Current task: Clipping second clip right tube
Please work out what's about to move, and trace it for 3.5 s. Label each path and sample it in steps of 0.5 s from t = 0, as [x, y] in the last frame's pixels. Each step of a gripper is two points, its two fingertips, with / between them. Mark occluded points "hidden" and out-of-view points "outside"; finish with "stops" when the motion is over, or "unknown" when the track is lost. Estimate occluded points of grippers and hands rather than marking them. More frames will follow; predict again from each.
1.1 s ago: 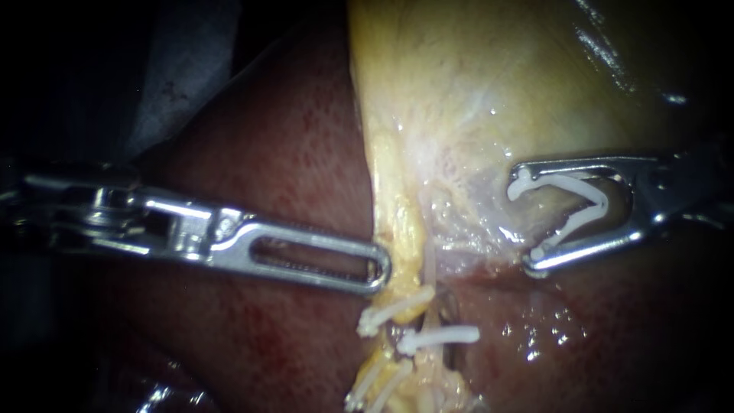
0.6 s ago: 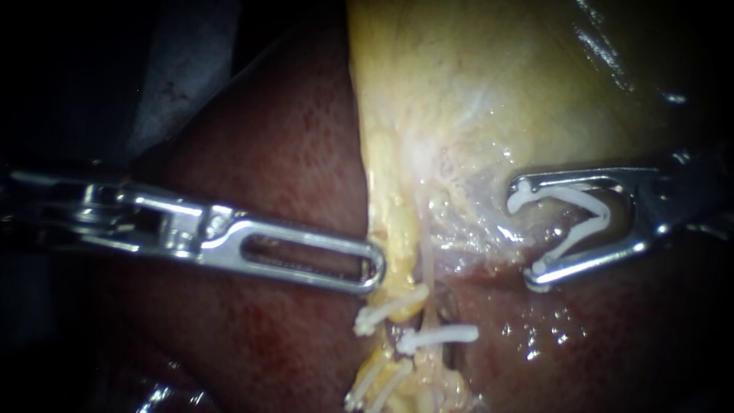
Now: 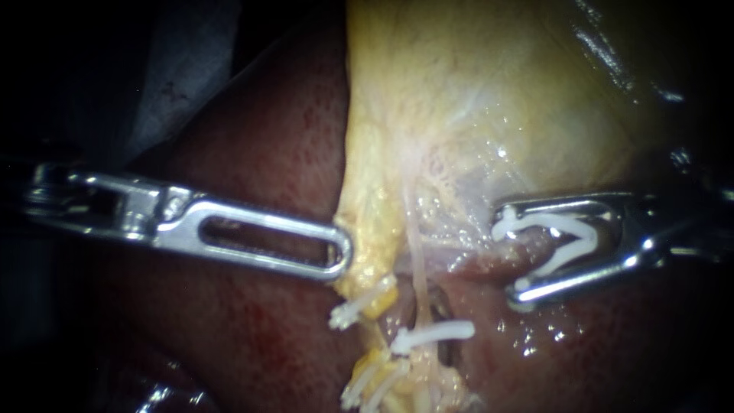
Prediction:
white surgical clip: [550, 248] [501, 310] [473, 304] [441, 301] [426, 302] [422, 306] [419, 311] [417, 313]
yellow duct with clips: [369, 294] [350, 289] stops
closed white clip: [432, 334] [428, 335] [421, 335] [418, 336] [417, 336] [419, 335] stops
left gripper: [351, 255]/[344, 254] [326, 233]/[317, 235] [325, 237]/[317, 238] stops
right gripper: [497, 209]/[510, 299] [451, 281]/[466, 359] [428, 278]/[441, 351] [400, 275]/[406, 343] [388, 279]/[389, 342] [384, 289]/[382, 338] [381, 301]/[377, 332] [380, 307]/[374, 329]

